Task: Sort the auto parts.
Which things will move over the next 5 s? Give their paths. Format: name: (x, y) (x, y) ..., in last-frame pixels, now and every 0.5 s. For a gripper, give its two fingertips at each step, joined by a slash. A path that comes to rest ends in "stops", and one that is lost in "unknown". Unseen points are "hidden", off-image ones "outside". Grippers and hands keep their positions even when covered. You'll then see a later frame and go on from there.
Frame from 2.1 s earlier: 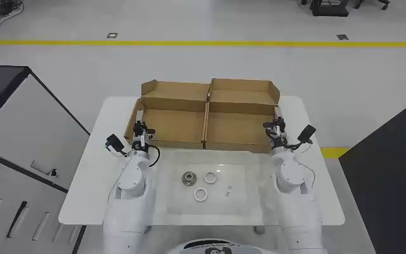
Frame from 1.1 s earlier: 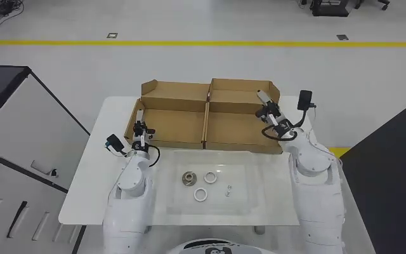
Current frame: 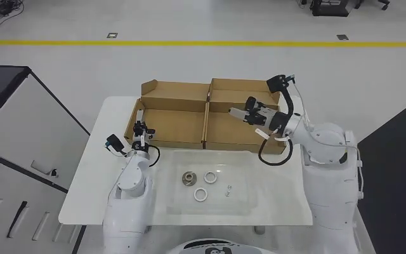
robot's right gripper: (227, 113)/(246, 104) (210, 141)/(229, 109) (218, 162)/(228, 121) (226, 169)/(233, 128) (227, 178)/(231, 136) (234, 187)/(232, 146) (234, 199)/(230, 158) (233, 204)/(228, 163) (231, 205)/(231, 166) (231, 200)/(232, 168) (229, 196)/(230, 179)

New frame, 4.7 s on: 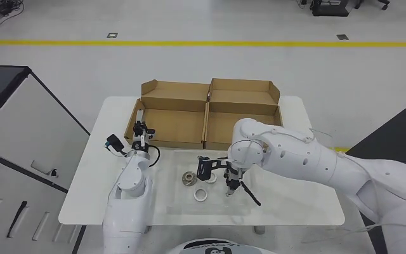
small silver bolt: (228, 194) (228, 194) hidden (228, 193) (229, 189) (230, 186) (224, 177) (220, 170) (221, 166) (221, 159) (220, 156)
robot's right gripper: (231, 195)/(232, 174) (228, 196)/(229, 179) (226, 198)/(227, 183) (227, 190)/(227, 189) (229, 184)/(229, 183) (231, 181)/(231, 180) (226, 172)/(226, 172) (221, 166)/(221, 166) (220, 163)/(221, 163) (223, 156)/(223, 155) (222, 151)/(222, 151)

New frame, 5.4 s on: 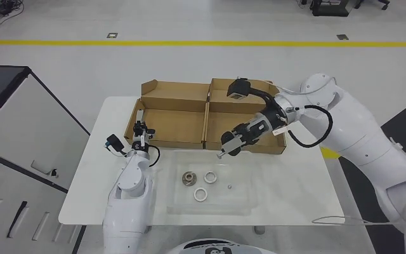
small silver bolt: (220, 156) (222, 155) (252, 149) (265, 149) (263, 143) (253, 135) (223, 136) (234, 132) (218, 133) (235, 130) (250, 124)
robot's right gripper: (222, 151)/(222, 151) (223, 150)/(223, 150) (256, 144)/(255, 145) (262, 145)/(261, 145) (273, 140)/(272, 140) (241, 134)/(240, 134) (228, 134)/(227, 134) (248, 130)/(247, 130) (215, 132)/(214, 132) (234, 130)/(233, 130) (246, 123)/(245, 123)

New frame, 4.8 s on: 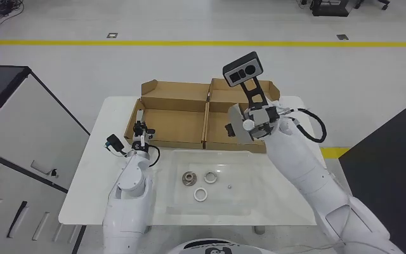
small silver bolt: (249, 125) (252, 123) (229, 112) (219, 103) (243, 100) (250, 103) (255, 113) (259, 120) (260, 124) (261, 128) (262, 131)
robot's right gripper: (244, 124)/(243, 125) (246, 123)/(245, 123) (228, 113)/(227, 113) (221, 102)/(221, 102) (245, 98)/(245, 98) (252, 100)/(252, 100) (255, 111)/(255, 111) (257, 121)/(257, 121) (257, 120)/(258, 120) (267, 125)/(267, 125) (263, 128)/(263, 128)

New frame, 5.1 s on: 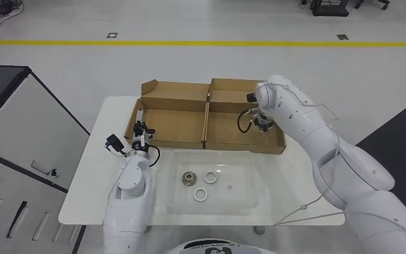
robot's right gripper: (262, 129)/(263, 128) (261, 131)/(263, 131) (248, 131)/(277, 124) (244, 121)/(274, 107) (244, 132)/(262, 106) (249, 149)/(259, 117) (250, 166)/(252, 128) (245, 180)/(242, 139) (241, 185)/(237, 145) (237, 188)/(236, 148) (235, 186)/(236, 148)

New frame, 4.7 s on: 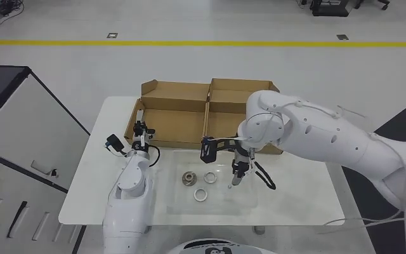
robot's right gripper: (236, 187)/(236, 149) (235, 186)/(236, 150) (235, 189)/(237, 153) (234, 190)/(237, 155) (232, 193)/(234, 158) (231, 196)/(233, 161) (229, 199)/(231, 163) (229, 196)/(231, 166) (229, 191)/(230, 174) (229, 184)/(229, 183) (228, 181)/(228, 180)

